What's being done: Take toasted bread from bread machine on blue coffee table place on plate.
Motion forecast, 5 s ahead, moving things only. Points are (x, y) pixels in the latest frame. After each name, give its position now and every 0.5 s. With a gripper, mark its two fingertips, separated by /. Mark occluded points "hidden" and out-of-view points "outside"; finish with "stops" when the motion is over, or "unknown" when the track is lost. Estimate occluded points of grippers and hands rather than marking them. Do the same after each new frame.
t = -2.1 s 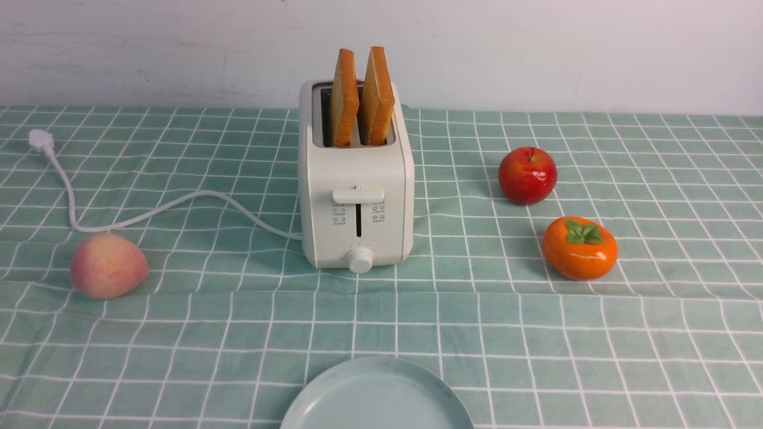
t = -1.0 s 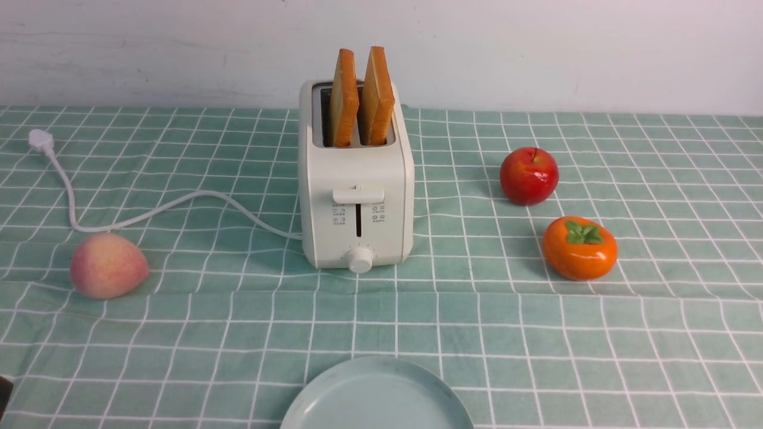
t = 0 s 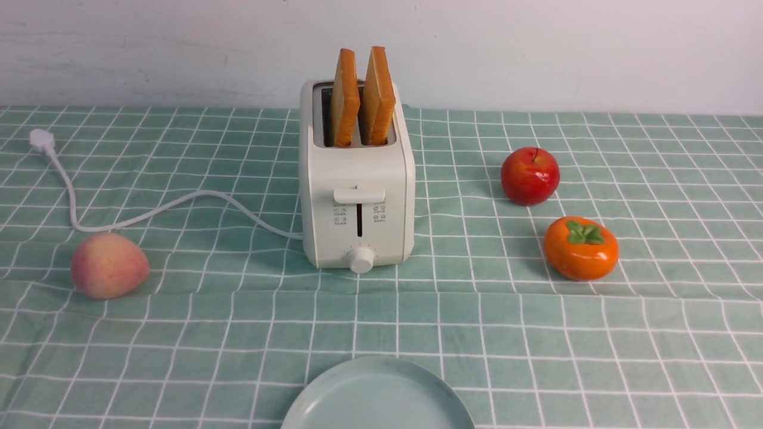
toasted bread slice: (377, 102) (377, 102) (377, 102) (377, 102) (377, 102) (375, 102) (374, 101) (405, 76) (416, 176) (373, 379) (344, 417)
robot's left gripper: outside outside/(11, 391) (12, 333)/(45, 322) outside/(31, 291) outside/(25, 277) outside/(25, 276) outside/(26, 278) outside/(26, 280) outside/(27, 287) stops
robot's right gripper: outside (605, 231)/(629, 224) (482, 238)/(507, 233) (413, 142)/(442, 142) (376, 64)/(408, 65) (366, 90)/(395, 94) (376, 88)/(385, 89) (386, 32)/(395, 32) (467, 78)/(477, 76) (380, 369)/(386, 370) (384, 406)/(398, 406)

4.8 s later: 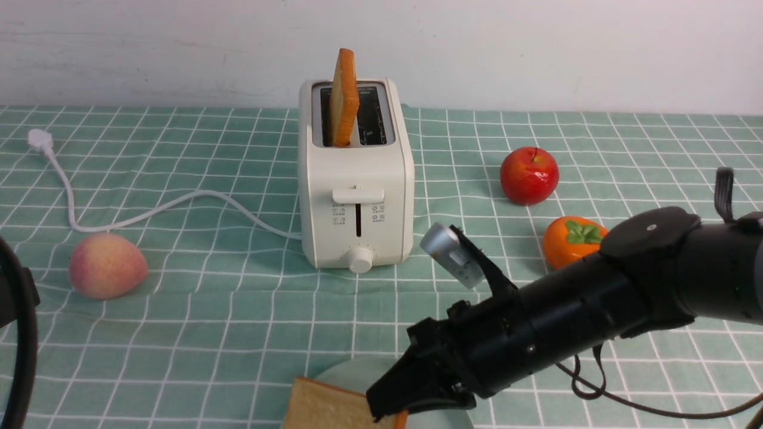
toasted bread slice: (343, 416) (346, 418) (349, 421) (352, 423) (352, 423) (352, 423) (352, 423) (359, 422) (368, 422) stops
toasted bread slice: (345, 102) (345, 102) (345, 102) (345, 102) (345, 102) (305, 21) (363, 257) (389, 366) (381, 384) stops
light blue plate: (377, 415) (377, 415) (377, 415) (377, 415) (377, 415) (377, 415) (377, 415) (390, 411) (397, 409) stops
robot's left gripper: outside/(27, 287) outside/(26, 235) (164, 161)/(197, 153) (311, 72)/(358, 69) (334, 102)/(369, 103) outside (355, 252)/(366, 252) (364, 373)/(372, 368) (335, 359)/(387, 339) (173, 309)/(217, 305) outside
robot's right gripper: (371, 401)/(377, 403) (399, 348)/(433, 341) (515, 278)/(563, 258) (610, 279)/(668, 257) (645, 293)/(704, 266) (669, 293)/(729, 262) (657, 299)/(712, 273) (650, 295)/(700, 273) (645, 284)/(693, 263) (744, 290)/(744, 290) outside

